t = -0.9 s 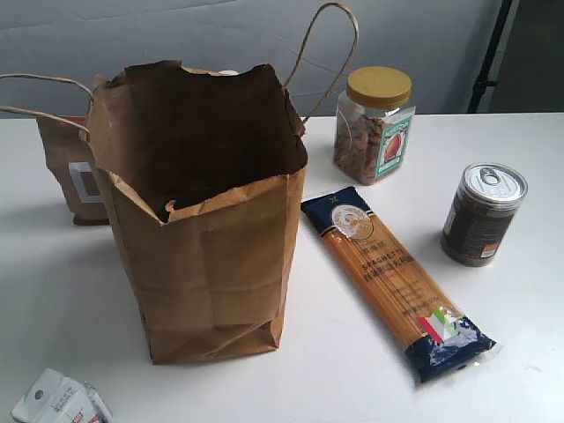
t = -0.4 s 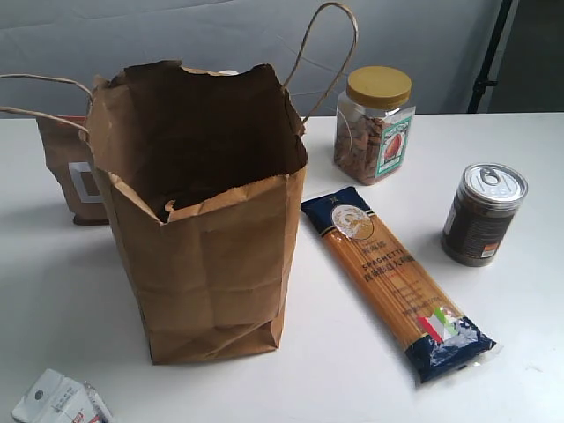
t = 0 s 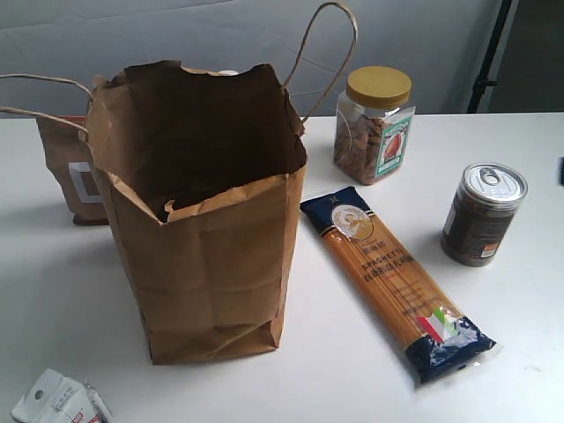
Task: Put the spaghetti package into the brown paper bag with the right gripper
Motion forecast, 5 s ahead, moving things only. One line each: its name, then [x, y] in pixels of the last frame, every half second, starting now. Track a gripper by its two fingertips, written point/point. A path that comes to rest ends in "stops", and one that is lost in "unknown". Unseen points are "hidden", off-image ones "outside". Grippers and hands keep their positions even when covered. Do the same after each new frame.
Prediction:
spaghetti package: [395, 281] [395, 281] [395, 281] [400, 277] [430, 216] [427, 38] [276, 0] [216, 43] [181, 84] [198, 132] hidden
brown paper bag with handles: [204, 210] [204, 210] [204, 210] [204, 210] [204, 210] [204, 210] [204, 210] [221, 209] [208, 211] [208, 212] [209, 220]
robot's right gripper: [546, 179]/[557, 179] [370, 260]/[435, 227] [355, 282]/[412, 249] [374, 276]/[394, 264] [409, 209]/[437, 202] outside outside [187, 24]/[216, 16] [150, 65]/[180, 54] [182, 120]/[210, 106] [190, 148]/[217, 134]

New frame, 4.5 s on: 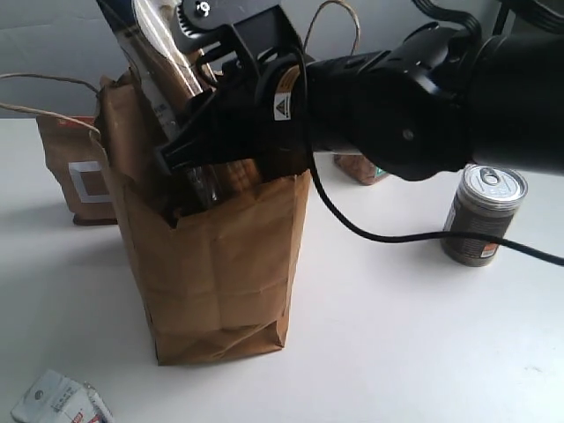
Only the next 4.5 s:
brown paper bag with handles: [208, 212] [209, 220] [210, 228] [211, 236] stops
robot's right gripper: [182, 120]/[210, 106] [190, 148]/[217, 134] [188, 147]/[224, 132] [162, 90]/[203, 75] [464, 112]/[464, 112] outside outside outside stops

